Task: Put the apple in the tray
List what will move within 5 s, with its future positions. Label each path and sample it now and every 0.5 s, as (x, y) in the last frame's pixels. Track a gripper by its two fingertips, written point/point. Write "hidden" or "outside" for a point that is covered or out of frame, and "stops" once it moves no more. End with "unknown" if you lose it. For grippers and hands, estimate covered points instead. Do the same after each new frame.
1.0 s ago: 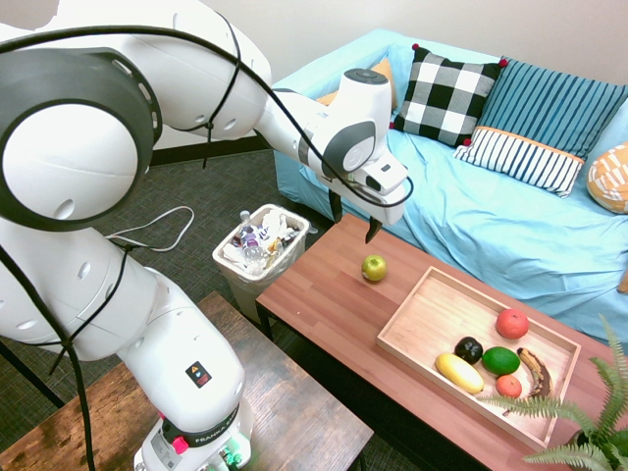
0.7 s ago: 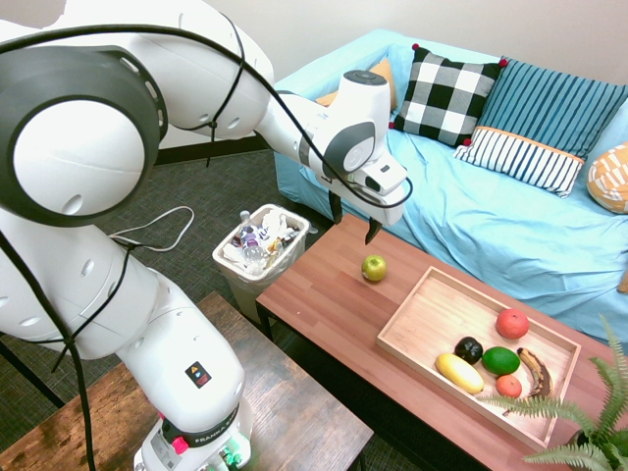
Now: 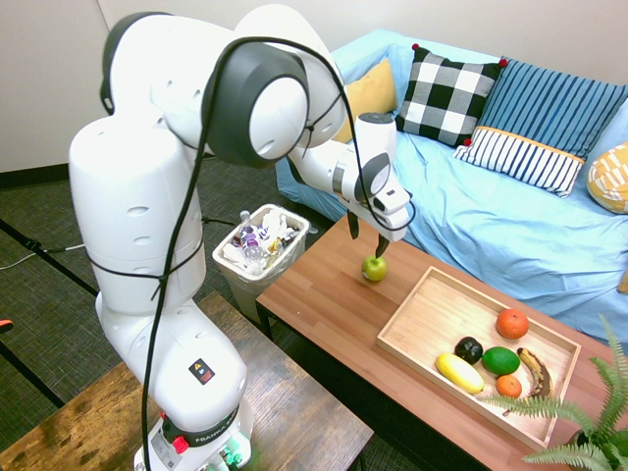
green apple: (374, 268) (374, 268) (374, 268) (374, 268) (375, 267) (382, 257) (421, 276) (436, 302) (437, 322) (433, 325) (430, 325)
gripper: (379, 253)/(358, 235) (384, 265)/(365, 248) (384, 267)/(366, 251) (383, 271)/(365, 256) (386, 273)/(368, 258) (386, 268)/(372, 256) (430, 272)/(415, 256) (459, 324)/(445, 304) (449, 332)/(437, 313) (443, 335)/(431, 316) (440, 333)/(428, 315)

